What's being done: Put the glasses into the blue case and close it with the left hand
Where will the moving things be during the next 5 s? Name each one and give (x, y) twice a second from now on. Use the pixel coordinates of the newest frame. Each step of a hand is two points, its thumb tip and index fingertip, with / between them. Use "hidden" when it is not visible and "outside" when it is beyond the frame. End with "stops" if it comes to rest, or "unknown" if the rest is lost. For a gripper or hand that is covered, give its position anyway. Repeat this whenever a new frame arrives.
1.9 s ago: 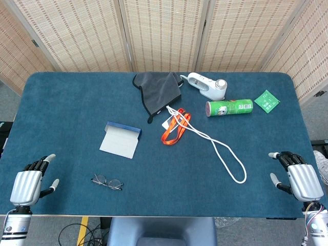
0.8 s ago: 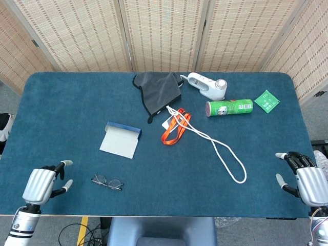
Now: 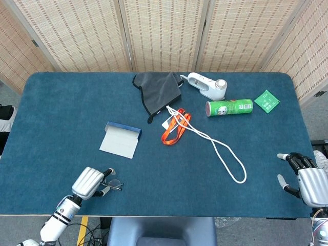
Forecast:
thin-framed glasses: (107, 182) (107, 182) (107, 182) (108, 182) (108, 179) (112, 168) (118, 154) (119, 142) (120, 141) stops
left robot hand: (109, 188)/(114, 173) (107, 189)/(111, 176) (108, 188)/(111, 178) (109, 185)/(110, 179) (109, 180)/(109, 176) (112, 170)/(112, 166) (120, 157)/(120, 151) (118, 145)/(120, 139) (118, 144)/(122, 135) (118, 147)/(125, 124) (117, 145)/(125, 116)
right robot hand: (279, 175)/(278, 155) (279, 175)/(278, 155) (280, 176)/(279, 156) (279, 175)/(278, 155) (278, 175)/(277, 155) (279, 175)/(278, 155) (282, 176)/(281, 156) (284, 176)/(283, 156) stops

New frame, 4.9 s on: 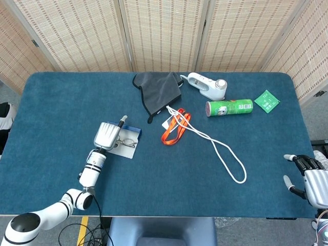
thin-framed glasses: (122, 142) (121, 139) (121, 137) (121, 134) (121, 132) (121, 132) (121, 132) (121, 132) (121, 132) (120, 128) (119, 121)
blue glasses case: (121, 139) (121, 139) (121, 139) (121, 139) (121, 139) (121, 139) (121, 139) (121, 139) (121, 139) (120, 135) (119, 128)
left robot hand: (117, 146)/(126, 117) (115, 142)/(123, 114) (120, 144)/(128, 115) (121, 141)/(128, 112) (119, 138)/(126, 109) (121, 148)/(126, 122) (122, 156)/(127, 134) (124, 158)/(129, 137) (125, 157)/(130, 137) (125, 153)/(127, 133) (122, 145)/(122, 126)

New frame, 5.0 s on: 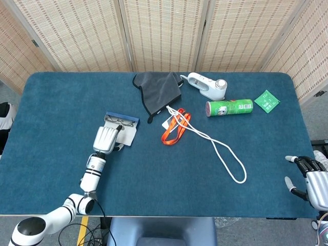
thin-framed glasses: (119, 121) (119, 116) (118, 112) (118, 110) (117, 110) (117, 110) (114, 115) (112, 129) (110, 137) stops
blue glasses case: (119, 128) (119, 123) (118, 117) (118, 114) (118, 113) (117, 114) (114, 118) (112, 132) (110, 140) stops
left robot hand: (122, 145)/(122, 126) (123, 138)/(122, 120) (122, 131)/(121, 113) (122, 127)/(122, 112) (123, 126)/(125, 114) (122, 128)/(124, 117) (117, 132)/(119, 123) (115, 145)/(117, 137) (109, 151)/(111, 141) (106, 150)/(108, 140) (106, 149)/(108, 140)

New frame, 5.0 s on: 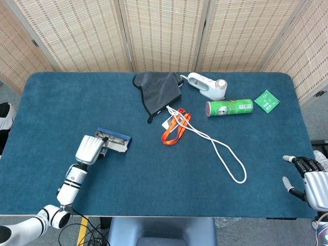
blue glasses case: (112, 140) (112, 141) (111, 137) (111, 132) (110, 130) (110, 130) (110, 130) (110, 130) (110, 130) (110, 132) (111, 132)
left robot hand: (106, 149)/(108, 140) (107, 147)/(110, 136) (108, 142)/(112, 131) (107, 136)/(111, 124) (106, 133)/(110, 118) (105, 131)/(108, 113) (103, 132)/(107, 111) (101, 141)/(106, 120) (101, 141)/(105, 119) (104, 140)/(106, 120) (102, 138)/(103, 114)

